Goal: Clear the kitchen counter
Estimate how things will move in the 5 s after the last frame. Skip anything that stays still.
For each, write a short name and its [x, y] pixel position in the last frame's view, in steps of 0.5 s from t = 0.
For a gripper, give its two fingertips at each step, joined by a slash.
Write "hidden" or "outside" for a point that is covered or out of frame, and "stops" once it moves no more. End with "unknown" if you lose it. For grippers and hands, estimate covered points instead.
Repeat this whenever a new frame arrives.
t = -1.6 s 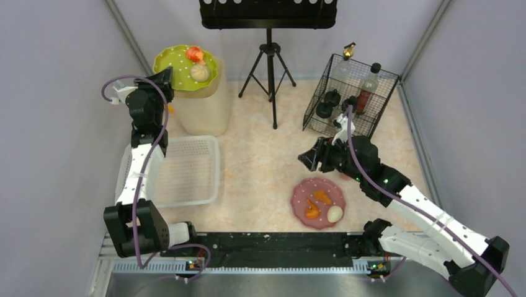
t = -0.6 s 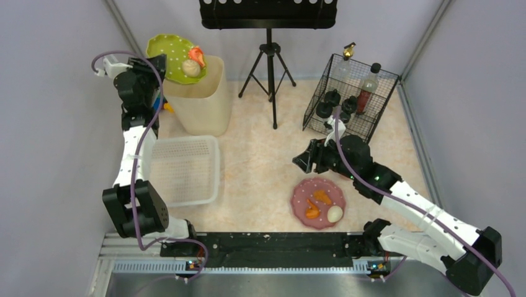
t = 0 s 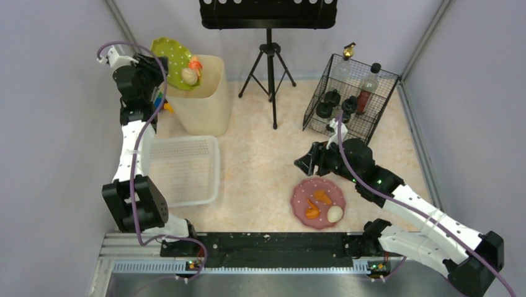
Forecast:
green dotted plate: [176, 64] [188, 64] [197, 63] [167, 64] [155, 83] [182, 134] [191, 159] [190, 163] [188, 169] [190, 173] [196, 173]
robot's left gripper: [160, 61]/[164, 57] [172, 58]/[178, 56] [181, 54]/[187, 54] [142, 49]/[150, 46] [129, 82]/[135, 78] [166, 136]/[172, 133] [169, 162]/[174, 158] [172, 169]/[176, 165] [168, 176]/[172, 172] [171, 178]/[174, 173] [184, 187]/[189, 177]
robot's right gripper: [295, 161]/[306, 158] [295, 165]/[306, 162] [295, 167]/[305, 163] [294, 168]/[304, 164] [295, 168]/[305, 164] [298, 172]/[307, 168] [299, 177]/[308, 172] [299, 177]/[308, 173] [298, 181]/[307, 177] stops

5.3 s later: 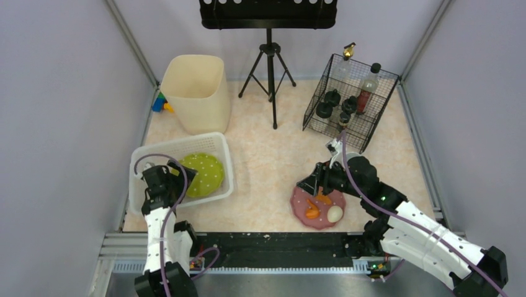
robot's left gripper: [186, 190]/[195, 171] [188, 187]/[198, 168] [188, 183]/[200, 165] [183, 191]/[195, 172] [171, 186]/[186, 167] [186, 158]/[206, 144] [238, 155]/[260, 152] [261, 180]/[282, 179] [270, 195]/[289, 194] [277, 196]/[295, 196] [277, 199]/[294, 200]
robot's right gripper: [297, 183]/[306, 179] [297, 183]/[308, 179] [296, 184]/[307, 180] [294, 183]/[305, 178] [294, 185]/[305, 181] [295, 186]/[307, 181] [306, 174]/[326, 172] [325, 177]/[347, 180] [334, 194]/[350, 200] [346, 203]/[354, 207] [340, 207]/[345, 210]

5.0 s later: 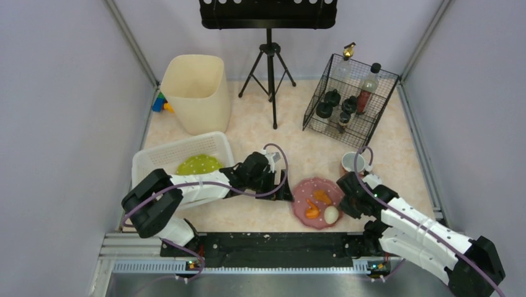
green dotted plate: [199, 177] [199, 177] [192, 178] [180, 178] stops
pink dotted plate: [318, 203] [311, 194] [301, 185] [293, 179] [289, 177] [284, 171] [282, 168] stops
white egg: [331, 215] [321, 206] [314, 195] [307, 189] [302, 186] [298, 178] [298, 175] stops
orange drumstick: [312, 211] [305, 201] [295, 192] [287, 187] [282, 185] [278, 179] [277, 176] stops
orange fried nugget: [323, 197] [316, 189] [306, 180] [297, 174] [291, 172] [286, 165] [285, 162] stops
white plastic basket: [185, 173] [185, 173] [177, 174] [164, 174] stops
robot's left gripper: [276, 199]/[294, 200] [267, 191]/[284, 188] [261, 184]/[276, 177] [241, 183]/[256, 175] [254, 187]/[270, 181] [261, 184]/[276, 176] [265, 180]/[277, 170] [265, 175]/[270, 170] [267, 173]/[271, 168] stops
robot's right gripper: [340, 207]/[344, 210] [336, 203]/[336, 203] [325, 192]/[325, 192] [316, 184]/[316, 184] [311, 180]/[311, 180] [306, 173]/[306, 173] [304, 168]/[304, 168] stops

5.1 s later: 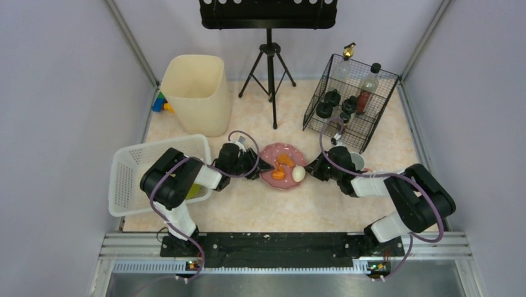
pink dotted plate: [283, 166] [286, 170] [280, 162] [264, 150] [249, 125] [228, 90] [200, 75] [178, 70] [175, 71] [175, 67] [185, 65]
white egg: [298, 173] [302, 179] [299, 168] [286, 152] [272, 125] [251, 88] [223, 74] [201, 68] [199, 73] hidden hidden
orange drumstick: [279, 173] [283, 177] [278, 170] [264, 158] [252, 134] [232, 99] [206, 85] [187, 78] [185, 81] [190, 81] [196, 85]
orange fried nugget: [285, 160] [289, 164] [284, 155] [267, 143] [253, 117] [231, 82] [203, 70] [182, 66] [183, 70] [191, 71] [203, 80]
robot's left gripper: [270, 171]/[273, 168] [273, 175]/[276, 172] [270, 168]/[273, 165] [254, 158]/[256, 155] [242, 135]/[244, 131] [220, 99]/[221, 95] [193, 75]/[193, 70] [171, 82]/[172, 77] [168, 84]/[170, 79] [165, 74]/[169, 70] [175, 73]/[181, 71]
robot's right gripper: [305, 169]/[305, 169] [310, 176]/[310, 176] [308, 164]/[310, 165] [315, 154]/[320, 155] [317, 156]/[322, 158] [314, 160]/[319, 161] [313, 161]/[318, 162] [313, 162]/[317, 163] [312, 166]/[316, 166] [311, 170]/[316, 171] [312, 172]/[316, 173]

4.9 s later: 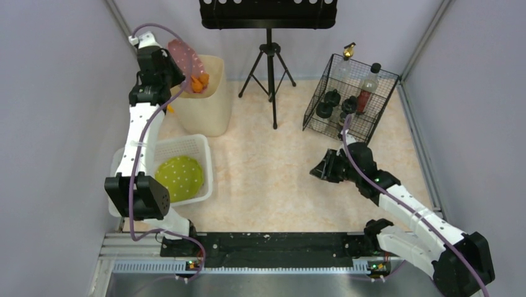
pink dotted plate: [186, 66] [183, 64] [175, 58] [187, 61] [220, 94] [234, 137] [225, 158] [207, 157] [194, 160] [177, 166] [172, 176]
robot's left gripper: [174, 73]/[179, 70] [171, 71]/[177, 69] [158, 64]/[165, 62] [170, 63]/[176, 60] [211, 106]/[215, 102] [220, 143]/[224, 140] [213, 166]/[216, 162] [198, 166]/[199, 162] [190, 170]/[191, 165] [164, 179]/[165, 173] [164, 187]/[165, 181]
robot's right gripper: [311, 171]/[316, 172] [312, 172]/[316, 173] [311, 174]/[316, 175] [311, 173]/[315, 174] [311, 175]/[315, 176] [310, 179]/[315, 179] [310, 180]/[315, 180] [309, 181]/[314, 182] [308, 185]/[313, 185] [307, 187]/[311, 187] [304, 185]/[308, 185]

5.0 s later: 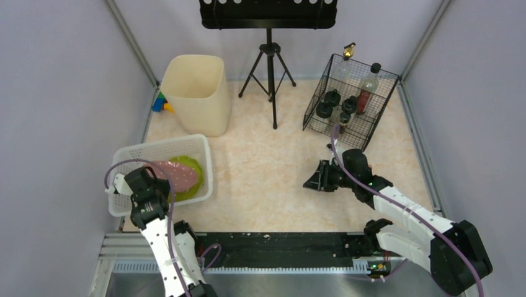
green dotted plate: [178, 179] [179, 174] [182, 166] [183, 165] [184, 164] [183, 165] [183, 165] [182, 169] stops
pink dotted plate: [172, 176] [174, 167] [177, 159] [180, 159] [182, 158] [180, 159] [179, 159] [180, 167] stops
white plastic basket: [161, 175] [163, 170] [166, 160] [167, 159] [168, 158] [168, 158] [168, 158] [166, 164] stops
robot's left gripper: [163, 187]/[165, 181] [168, 177]/[169, 171] [172, 174]/[174, 166] [179, 177]/[182, 166] [179, 178]/[184, 165] [172, 179]/[178, 165] [173, 179]/[179, 164] [170, 192]/[183, 172] [161, 195]/[176, 176] [165, 185]/[181, 165] [186, 165]/[206, 150]
robot's right gripper: [304, 185]/[308, 185] [302, 182]/[305, 182] [301, 183]/[305, 183] [302, 185]/[306, 185] [302, 185]/[306, 185] [302, 184]/[306, 184] [302, 184]/[306, 185] [302, 186]/[307, 187] [302, 186]/[307, 186] [305, 186]/[310, 187] [310, 170]/[317, 169]

